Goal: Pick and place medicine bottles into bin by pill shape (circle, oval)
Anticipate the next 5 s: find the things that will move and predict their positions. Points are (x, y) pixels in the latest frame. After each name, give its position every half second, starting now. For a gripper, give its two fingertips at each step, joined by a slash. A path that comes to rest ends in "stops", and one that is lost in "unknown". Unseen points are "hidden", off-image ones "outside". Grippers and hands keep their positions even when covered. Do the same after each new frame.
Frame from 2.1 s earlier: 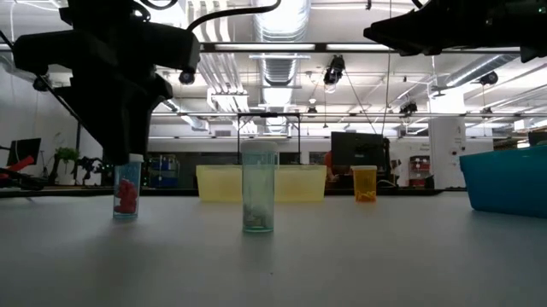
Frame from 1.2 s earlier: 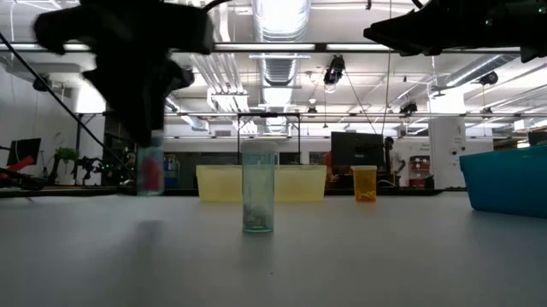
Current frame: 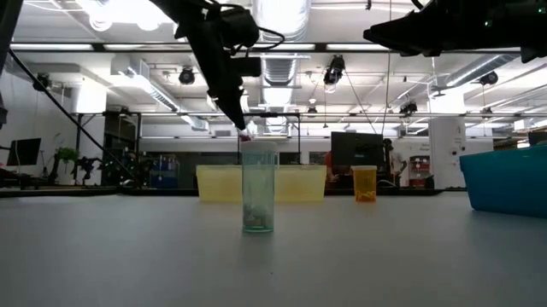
blue bottle with red pills: (246, 139) (246, 154) (238, 175) (235, 178) stops
robot's left gripper: (241, 125)/(241, 125) (249, 149)/(249, 150) (237, 162)/(236, 164) (236, 165)/(235, 166) (237, 164)/(236, 167) (238, 136)/(237, 138) (254, 81)/(254, 81) (265, 61)/(264, 60) (268, 46)/(268, 48) (230, 34)/(228, 34) (219, 30)/(217, 29)
robot's right gripper: (369, 31)/(363, 35) (369, 34)/(363, 37) (368, 40)/(362, 43) (368, 40)/(362, 43) (368, 40)/(362, 43) (368, 40)/(362, 43) (368, 41)/(362, 46) (372, 59)/(367, 72) (351, 7)/(346, 31) (301, 41)/(306, 62) (290, 88)/(304, 97)

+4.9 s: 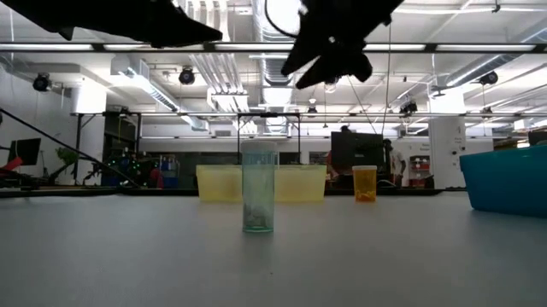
orange pill bottle: (365, 183) (365, 183) (365, 183) (365, 183) (365, 183) (365, 183) (361, 177) (341, 146) (314, 142) (295, 157) (291, 170)
robot's right gripper: (287, 74)/(300, 86) (326, 132)/(341, 132) (353, 143)/(375, 139) (348, 159)/(376, 155) (351, 175)/(379, 172) (351, 175)/(376, 173) (354, 174)/(373, 173) (342, 139)/(359, 138) (305, 127)/(321, 127) (285, 151)/(301, 150) (279, 162)/(295, 160)

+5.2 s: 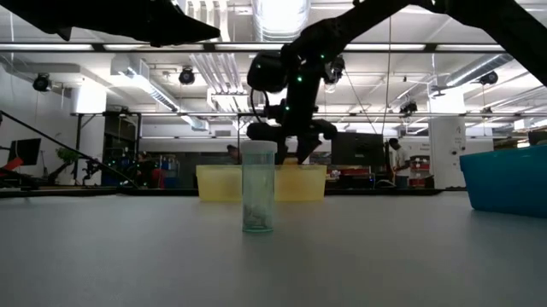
robot's left gripper: (216, 30)/(215, 30) (216, 30)/(216, 30) (216, 30)/(216, 30) (217, 24)/(216, 23) (218, 26)/(217, 19) (236, 23)/(235, 11) (238, 22)/(237, 14) outside stops
robot's right gripper: (282, 166)/(298, 163) (281, 169)/(303, 165) (285, 130)/(306, 128) (307, 92)/(324, 98) (327, 91)/(331, 97) (334, 102)/(327, 109) (366, 80)/(349, 102) (382, 79)/(358, 105) (296, 124)/(291, 132) (261, 123)/(262, 132) (257, 141)/(258, 149)

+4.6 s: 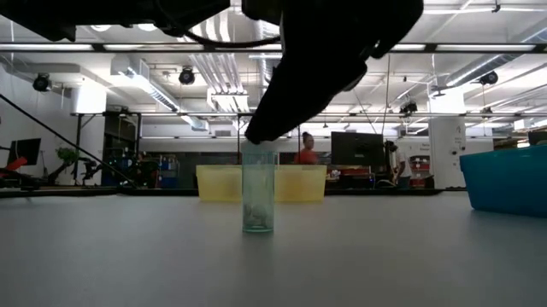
green bottle with white pills: (258, 187) (258, 187) (258, 186) (292, 139) (406, 59) hidden hidden hidden hidden hidden hidden
robot's right gripper: (258, 131)/(258, 141) (258, 143)/(258, 151) (258, 146)/(258, 151) (281, 114)/(280, 120) (394, 35)/(392, 46) outside outside outside outside outside outside

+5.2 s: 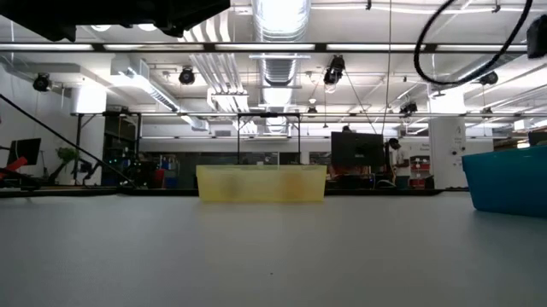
robot's left gripper: outside outside outside (169, 16)/(168, 14) (143, 35)/(143, 35) (132, 48)/(132, 48) (135, 57)/(135, 57) (138, 69)/(138, 69) (140, 75)/(140, 75) (141, 81)/(141, 81) (142, 85)/(142, 85)
robot's right gripper: outside outside outside (365, 29)/(364, 29) (406, 38)/(405, 39) (419, 56)/(418, 56) (425, 74)/(424, 74) (426, 91)/(424, 91) stops

